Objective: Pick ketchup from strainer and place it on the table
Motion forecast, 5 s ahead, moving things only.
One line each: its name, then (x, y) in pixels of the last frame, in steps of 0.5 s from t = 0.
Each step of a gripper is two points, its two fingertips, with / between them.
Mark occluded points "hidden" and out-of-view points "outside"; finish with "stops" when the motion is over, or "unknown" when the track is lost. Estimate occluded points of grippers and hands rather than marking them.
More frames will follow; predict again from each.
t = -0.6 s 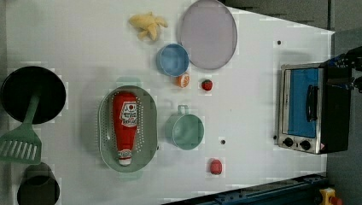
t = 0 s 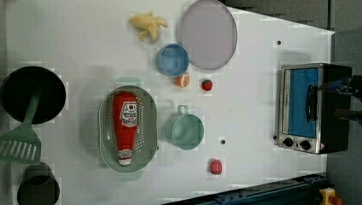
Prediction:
red ketchup bottle: (125, 125) (125, 125) (125, 125) (125, 125) (125, 125) (127, 124) (131, 123) (149, 115) (195, 95) (241, 84) (277, 86)
black robot gripper: (318, 87)/(335, 113) (233, 117)/(243, 130) (153, 144)/(156, 146) (132, 137)/(136, 140) (121, 136)/(121, 137) (120, 134)/(119, 135) (123, 132)/(121, 133) (140, 124)/(138, 123) (181, 101)/(182, 102) (226, 86)/(234, 93) (263, 86)/(278, 100)

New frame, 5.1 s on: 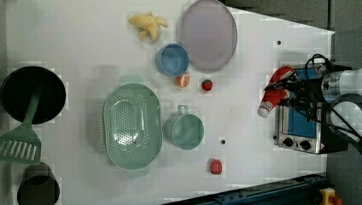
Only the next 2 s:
red ketchup bottle: (277, 89) (242, 104) stops
black robot gripper: (264, 89)/(278, 103) (245, 101)/(254, 118) (258, 90)/(272, 110) (320, 61)/(332, 87) (336, 66)/(345, 95)

